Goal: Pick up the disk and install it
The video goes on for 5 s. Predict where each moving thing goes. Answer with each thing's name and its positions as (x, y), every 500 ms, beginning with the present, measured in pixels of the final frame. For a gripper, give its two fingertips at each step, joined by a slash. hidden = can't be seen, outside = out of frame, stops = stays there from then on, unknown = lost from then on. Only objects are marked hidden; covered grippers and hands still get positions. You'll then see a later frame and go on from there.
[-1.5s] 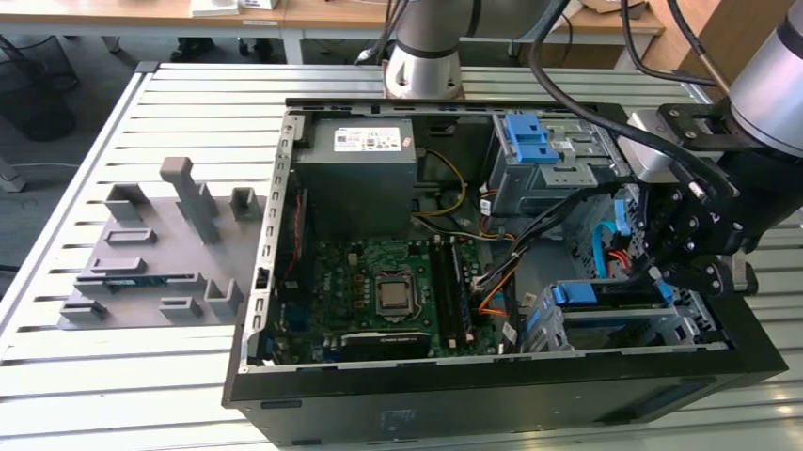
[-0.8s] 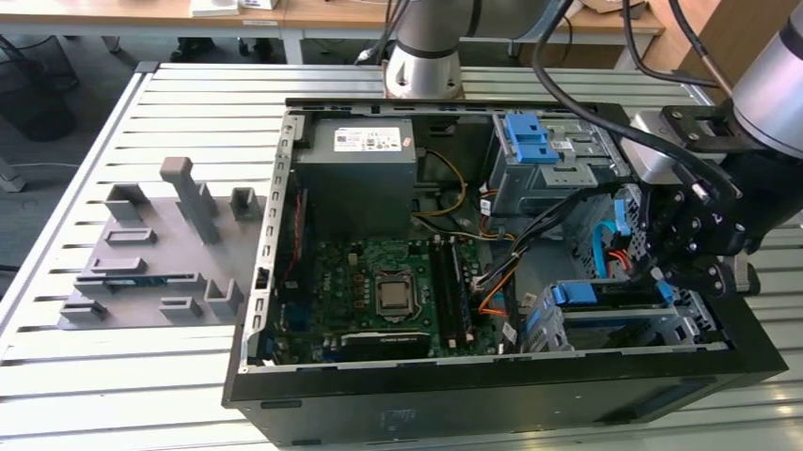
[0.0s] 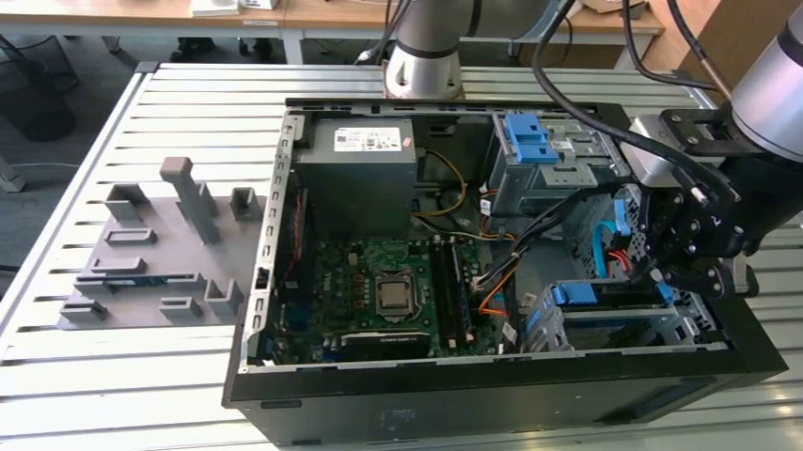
gripper: (644, 279)/(644, 280) (644, 279)/(645, 279) (647, 276)/(647, 277) (647, 276)/(647, 277) (644, 276)/(644, 277) (641, 276)/(642, 277) (645, 273)/(645, 273) (649, 268)/(649, 268) (643, 268)/(643, 268) (639, 267)/(639, 267) (644, 259)/(644, 260)

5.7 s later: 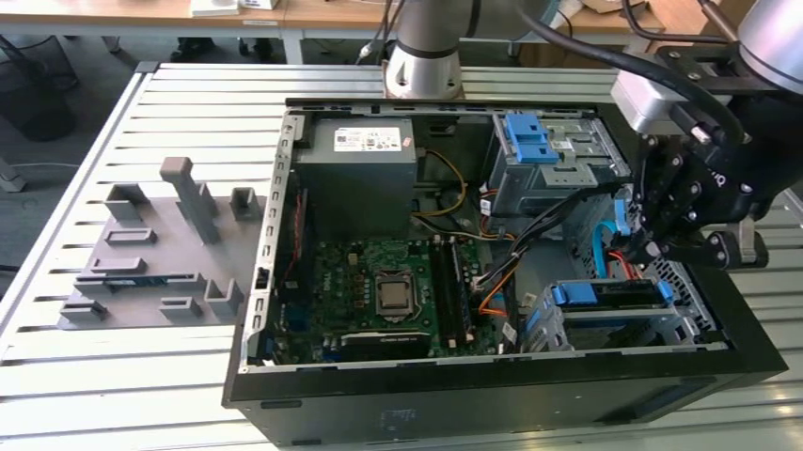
gripper: (639, 256)/(640, 257) (633, 255)/(634, 256) (632, 252)/(633, 253) (632, 248)/(632, 248) (630, 243)/(631, 244) (629, 240)/(629, 240) (626, 234)/(626, 234) (625, 232)/(625, 233) (621, 224)/(627, 237) stops

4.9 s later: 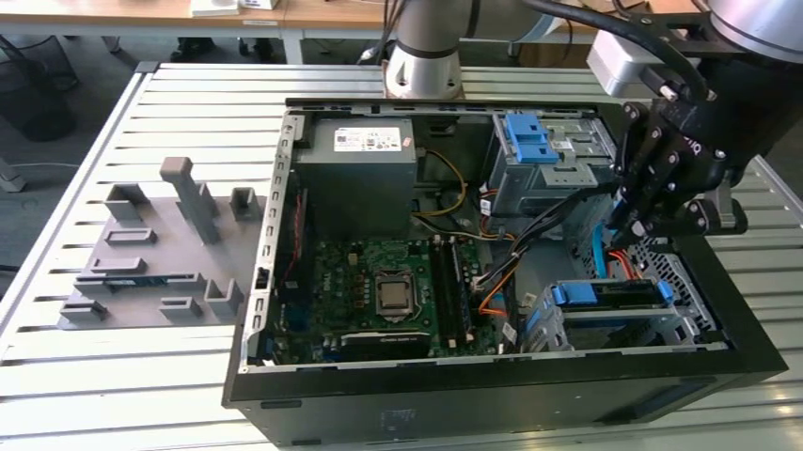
gripper: (619, 226)/(626, 239) (618, 230)/(625, 243) (617, 232)/(624, 245) (616, 236)/(622, 248) (616, 239)/(622, 252) (620, 245)/(626, 256) (624, 251)/(627, 257) (622, 250)/(625, 255) (619, 245)/(622, 251) (618, 249)/(620, 255) (616, 257)/(618, 263)

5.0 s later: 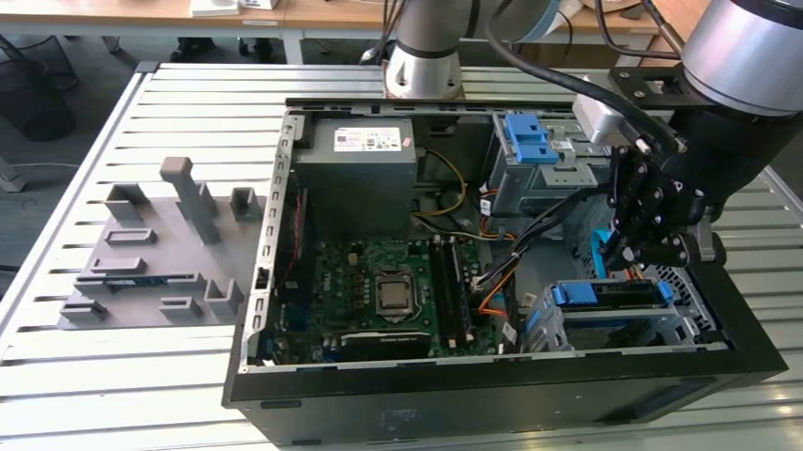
gripper: (616, 257)/(618, 263) (615, 257)/(618, 263) (617, 263)/(620, 268) (618, 268)/(621, 274) (618, 271)/(621, 277) stops

